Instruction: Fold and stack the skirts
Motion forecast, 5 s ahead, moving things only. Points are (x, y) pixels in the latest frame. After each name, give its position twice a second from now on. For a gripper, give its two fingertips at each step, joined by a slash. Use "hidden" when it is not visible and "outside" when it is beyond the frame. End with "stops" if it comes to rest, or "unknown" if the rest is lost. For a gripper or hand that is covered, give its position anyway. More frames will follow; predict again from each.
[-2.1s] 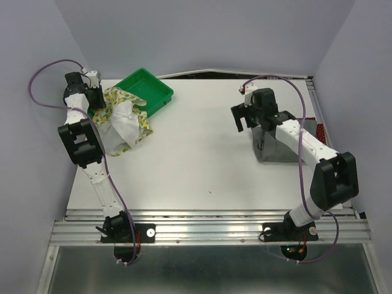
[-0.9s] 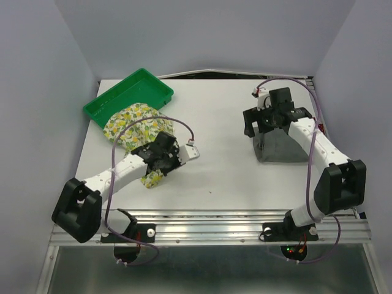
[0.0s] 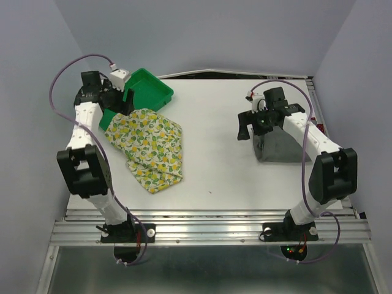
lemon-print skirt: (149, 147) (149, 147) (156, 151) (165, 156) (171, 162) (171, 162) (172, 162) (172, 163) (170, 166) (174, 163) (186, 158)
robot's left gripper: (120, 102)/(134, 108) (106, 120)/(117, 121) (120, 120)/(120, 120) (184, 145)/(184, 145) (207, 171)/(211, 187) (158, 132)/(168, 143) (146, 148)/(157, 163) (149, 159)/(150, 159) (154, 148)/(154, 148) (167, 132)/(167, 132) (170, 133)/(170, 133)
robot's right gripper: (238, 138)/(254, 133) (239, 140)/(254, 135) (239, 139)/(254, 133) (240, 136)/(256, 130) (242, 139)/(258, 133) (224, 167)/(234, 157) (207, 178)/(218, 168) (207, 165)/(207, 165) (207, 165)/(218, 151) (193, 183)/(199, 177) (214, 164)/(214, 164)

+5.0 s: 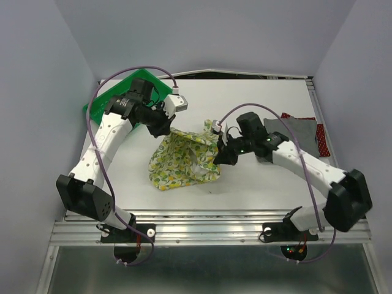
lemon-print skirt: (186, 157) (187, 172) (191, 162) (192, 156) (192, 156) (192, 156) (192, 156) (192, 156) (192, 155) (195, 141) (211, 95)
robot's left gripper: (170, 133)/(170, 133) (162, 134)/(162, 134) (173, 129)/(173, 129) (168, 115)/(172, 120) (180, 151)/(182, 158) (176, 150)/(177, 160) (183, 161)/(182, 168) (195, 158)/(194, 166) (194, 163)/(193, 168) (177, 136)/(177, 136) (152, 86)/(152, 86)
robot's right gripper: (213, 163)/(213, 163) (225, 176)/(225, 176) (230, 157)/(230, 157) (229, 151)/(233, 141) (208, 151)/(208, 142) (202, 162)/(202, 153) (200, 153)/(200, 153) (196, 146)/(196, 146) (198, 135)/(198, 135) (220, 94)/(220, 94) (253, 46)/(253, 46)

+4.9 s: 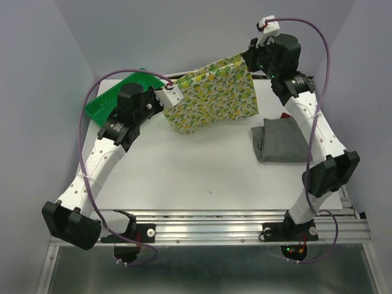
lemon-print skirt: (213, 94) (204, 98) (206, 94) (205, 106) (204, 144) (207, 152) (207, 152) (195, 144) (192, 142) stops
robot's left gripper: (154, 94)/(154, 94) (148, 77)/(148, 77) (155, 63)/(155, 63) (160, 119)/(160, 119) (163, 157)/(166, 177) (163, 147)/(169, 156) (161, 153)/(168, 159) (157, 138)/(157, 138) (152, 122)/(159, 128) (145, 152)/(156, 158) (144, 148)/(154, 152)
robot's right gripper: (247, 52)/(247, 52) (254, 47)/(254, 47) (248, 42)/(248, 42) (246, 97)/(246, 97) (236, 160)/(246, 144) (230, 145)/(235, 138) (247, 166)/(252, 159) (251, 177)/(251, 177) (225, 154)/(228, 147) (223, 176)/(227, 168) (227, 159)/(239, 154)

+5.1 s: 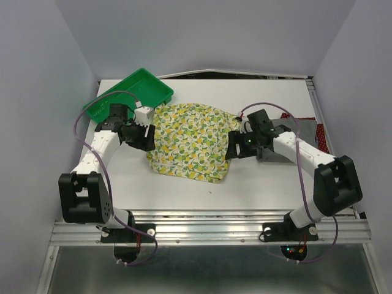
lemon-print skirt: (192, 142) (192, 139) (192, 133) (194, 118) (203, 96) (200, 114) (198, 132) (195, 146) (192, 150) (199, 159) (205, 160)
robot's left gripper: (143, 144)/(155, 148) (144, 153)/(151, 153) (142, 149)/(142, 149) (140, 130)/(140, 130) (153, 61)/(153, 61) (156, 98)/(156, 98) (152, 159)/(153, 159) (145, 140)/(152, 146) (157, 153)/(157, 153) (157, 149)/(157, 149) (177, 135)/(177, 135)
robot's right gripper: (225, 158)/(237, 158) (219, 169)/(227, 172) (226, 160)/(226, 160) (234, 127)/(234, 127) (239, 57)/(239, 57) (244, 91)/(244, 91) (236, 164)/(239, 165) (234, 140)/(240, 136) (230, 156)/(233, 153) (208, 194)/(210, 188) (219, 149)/(223, 144)

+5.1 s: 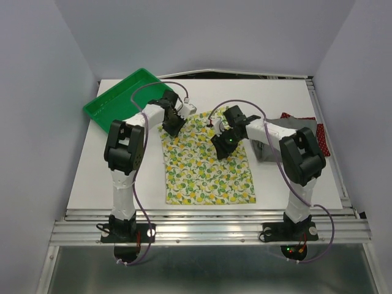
lemon-print skirt: (206, 160) (196, 173) (196, 173) (196, 173) (198, 165) (200, 154) (202, 145) (203, 143) (205, 156) (204, 152) (203, 157)
robot's left gripper: (176, 136)/(177, 137) (171, 122)/(175, 127) (167, 121)/(170, 126) (163, 123)/(167, 127) (162, 129)/(165, 134) (163, 132)/(163, 132) (165, 107)/(165, 107) (162, 116)/(162, 116) (168, 164)/(168, 164) (167, 148)/(167, 148) (162, 155)/(162, 155)
robot's right gripper: (219, 159)/(223, 154) (210, 173)/(216, 164) (222, 116)/(228, 106) (225, 125)/(228, 118) (226, 128)/(228, 122) (228, 122)/(228, 122) (232, 93)/(232, 93) (239, 102)/(239, 102) (239, 155)/(239, 155) (236, 133)/(236, 133) (240, 151)/(240, 151)

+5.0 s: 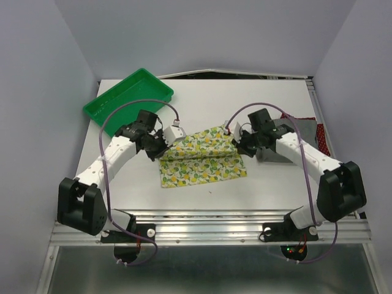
lemon-print skirt: (203, 157) (203, 161) (200, 145) (199, 147) (197, 147) (192, 147) (190, 147) (190, 147) (190, 148) stops
robot's left gripper: (162, 155)/(162, 155) (165, 178)/(165, 178) (164, 167)/(164, 167) (163, 167)/(164, 168) (167, 168)/(170, 174) (169, 165)/(171, 170) (174, 164)/(176, 169) (176, 167)/(176, 167) (181, 165)/(181, 165) (180, 179)/(180, 179) (183, 176)/(183, 176)
robot's right gripper: (240, 152)/(240, 152) (238, 164)/(238, 164) (230, 144)/(230, 144) (231, 144)/(238, 132) (219, 151)/(225, 150) (202, 165)/(202, 165) (199, 168)/(199, 168) (199, 168)/(199, 168) (200, 168)/(200, 168) (201, 168)/(201, 168) (223, 157)/(224, 158)

